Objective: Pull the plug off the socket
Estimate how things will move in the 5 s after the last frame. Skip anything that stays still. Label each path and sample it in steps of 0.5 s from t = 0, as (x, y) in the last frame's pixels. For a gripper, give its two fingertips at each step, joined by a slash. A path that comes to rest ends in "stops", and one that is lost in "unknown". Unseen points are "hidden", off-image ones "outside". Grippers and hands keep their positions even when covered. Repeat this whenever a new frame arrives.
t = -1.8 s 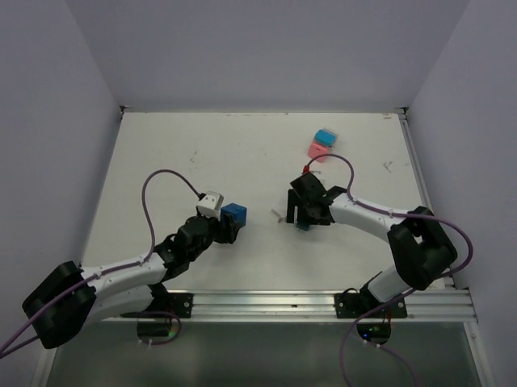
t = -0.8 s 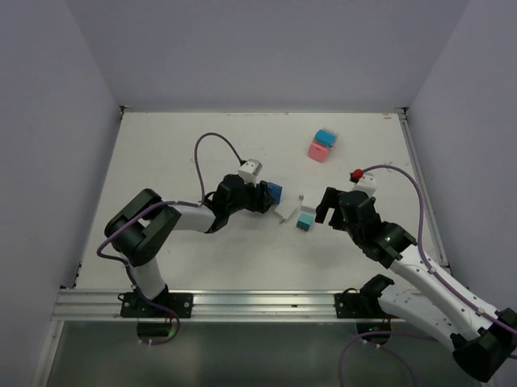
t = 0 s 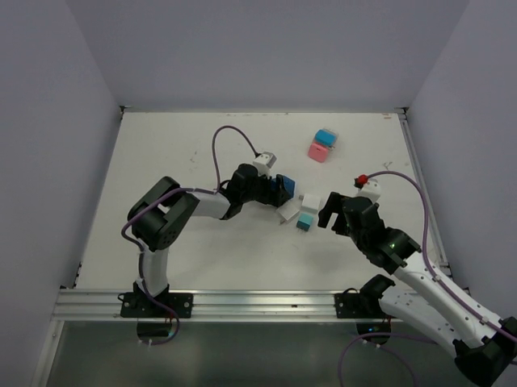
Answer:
pink plug: (318, 152) (318, 152) (318, 152) (318, 152) (318, 152) (318, 151) (317, 150) (315, 150) (315, 150) (306, 152) (293, 154)
robot's left gripper: (272, 189)/(290, 196) (261, 177)/(282, 182) (222, 147)/(249, 151) (167, 172)/(199, 173) (163, 176)/(195, 177) stops
robot's right gripper: (320, 212)/(346, 218) (320, 212)/(347, 218) (316, 199)/(345, 205) (316, 152)/(342, 162) (310, 128)/(333, 139) (314, 129)/(335, 140) (313, 128)/(336, 139) (314, 126)/(336, 138) (312, 135)/(330, 144) (311, 136)/(327, 144) (304, 141)/(322, 144)

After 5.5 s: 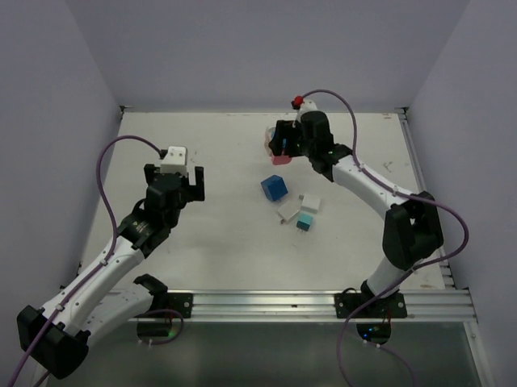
pink plug: (281, 156) (250, 228) (246, 241) (246, 241) (246, 241) (246, 241) (246, 241) (245, 241) (236, 240) (232, 238) (227, 240)
light blue plug: (279, 139) (241, 213) hidden hidden hidden (238, 228) hidden hidden hidden hidden (247, 229)
beige cube socket: (276, 145) (240, 217) (237, 230) (237, 231) (237, 231) (237, 231) hidden hidden hidden (230, 226) (233, 230)
white plug: (272, 135) (233, 209) hidden (230, 222) (230, 222) (230, 222) hidden hidden hidden hidden hidden
robot's left gripper: (166, 176)/(198, 178) (159, 182)/(191, 179) (153, 187)/(185, 182) (153, 187)/(185, 182) (153, 188)/(185, 183) (146, 196)/(177, 189) (133, 201)/(163, 190) (133, 201)/(162, 189) (135, 200)/(165, 188) (141, 198)/(171, 187) (172, 201)/(199, 195)
robot's right gripper: (270, 145)/(289, 143) (233, 226)/(247, 215) (232, 237)/(246, 224) (232, 237)/(251, 220) (236, 230)/(254, 209) (242, 233)/(251, 209) (240, 236)/(245, 214) (240, 236)/(243, 217) (240, 226)/(241, 220) (241, 225)/(243, 220) (245, 227)/(248, 223)

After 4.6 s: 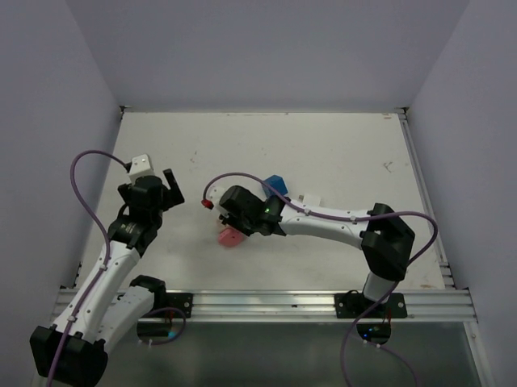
robot's left gripper: (145, 198)/(174, 188) (181, 205)/(206, 200) (206, 234)/(225, 229) (210, 223)/(227, 221) (217, 225)/(230, 224) (220, 224)/(230, 224) (220, 226)/(231, 226) (220, 227)/(235, 227) (220, 230)/(236, 229) (225, 231)/(241, 229) (231, 234)/(244, 232)
robot's right gripper: (241, 224)/(244, 219) (244, 227)/(248, 224) (243, 227)/(246, 224) (242, 228)/(245, 225) (243, 228)/(246, 225) (242, 227)/(246, 223) (243, 232)/(248, 227) (245, 229)/(248, 225) (251, 226)/(253, 221) stops

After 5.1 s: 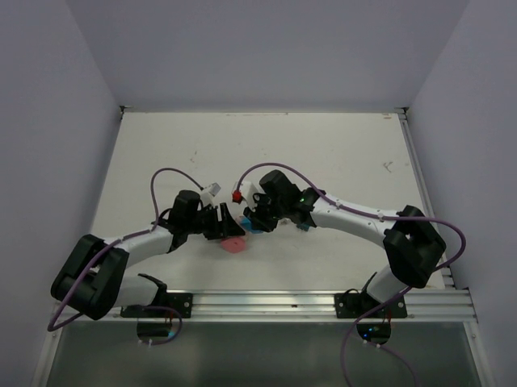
pink plug: (234, 244) (234, 244) (228, 240) (224, 234) (225, 223) (228, 220) (231, 228) (232, 229) (233, 231) stops
light blue plug: (252, 225) (253, 226) (262, 221) (270, 219) (258, 224) (254, 223) stops
beige cube socket: (238, 230) (238, 230) (231, 225) (228, 219) (230, 209) (233, 207) (236, 214) (237, 216) (238, 218) stops
white plug: hidden hidden (237, 213) (234, 207) (237, 197) (242, 197) (246, 206) (247, 203) stops
robot's left gripper: (232, 234)/(244, 232) (231, 234)/(243, 232) (226, 229)/(239, 227) (221, 223)/(235, 223) (221, 207)/(235, 212) (226, 208)/(237, 218) (231, 213)/(239, 226) (231, 215)/(240, 227) (234, 217)/(241, 230) stops
robot's right gripper: (253, 227)/(254, 223) (254, 228)/(255, 223) (258, 225)/(260, 220) (270, 220)/(273, 217) (255, 220)/(259, 219) (256, 211)/(270, 201) (249, 219)/(261, 203) (255, 210)/(263, 200) (261, 202)/(267, 194) (262, 208)/(271, 190) (254, 209)/(259, 191)

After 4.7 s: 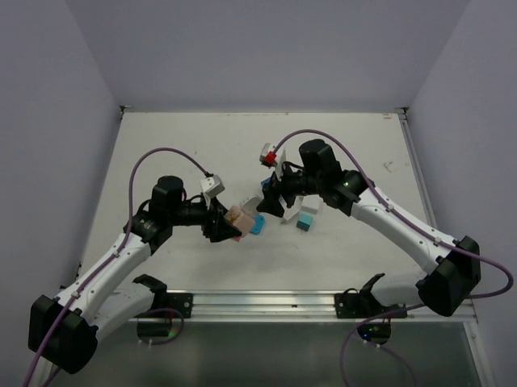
pink plug: (234, 233) (234, 233) (234, 234) (236, 233) (238, 232) (238, 236) (231, 230) (223, 221) (215, 212) (218, 209) (220, 204)
beige cube socket: (239, 221) (239, 221) (238, 223) (241, 222) (244, 223) (243, 227) (235, 220) (225, 208) (217, 197) (217, 192) (218, 185)
white plug: (251, 204) (251, 205) (252, 207) (257, 207) (269, 202) (284, 191) (283, 199) (278, 215) (273, 229) stops
robot's left gripper: (235, 218)/(241, 232) (234, 219)/(241, 232) (235, 219)/(241, 234) (238, 220)/(242, 236) (243, 215)/(246, 232) (240, 224)/(244, 239) (232, 216)/(240, 229) (210, 197)/(223, 206) (210, 198)/(223, 202) (212, 195)/(223, 195) (215, 189)/(223, 188)
robot's right gripper: (258, 208)/(265, 189) (254, 212)/(257, 195) (252, 208)/(253, 201) (258, 207)/(258, 203) (269, 203)/(267, 199) (288, 185)/(288, 181) (285, 198)/(288, 196) (269, 223)/(272, 222) (270, 222)/(278, 221) (263, 214)/(277, 210) (223, 216)/(233, 207)

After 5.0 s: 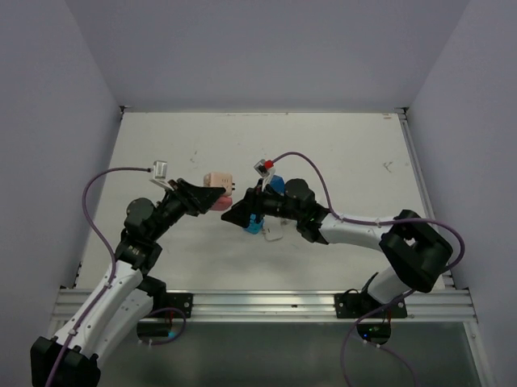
pink plug: (221, 203) (218, 207) (217, 210) (218, 214) (222, 222) (224, 225) (225, 226) (222, 227) (220, 226) (218, 224) (216, 223)
beige cube socket: (218, 185) (219, 185) (220, 185) (219, 190) (221, 199) (223, 202) (224, 203) (221, 203) stops
robot's left gripper: (215, 188)/(223, 188) (215, 190)/(223, 189) (216, 186)/(223, 188) (216, 190)/(224, 196) (218, 197)/(230, 205) (219, 199)/(230, 205) (219, 200)/(228, 204) (217, 200)/(225, 205) (216, 200)/(223, 205) (215, 198)/(222, 204) (214, 194)/(218, 206)
robot's right gripper: (222, 216)/(231, 207) (216, 209)/(221, 202) (216, 210)/(217, 207) (219, 215)/(221, 212) (223, 223)/(225, 220) (227, 228)/(228, 224) (228, 229)/(229, 225) (227, 229)/(227, 226) (224, 230)/(224, 227) (224, 228)/(224, 222) (225, 231)/(226, 228)

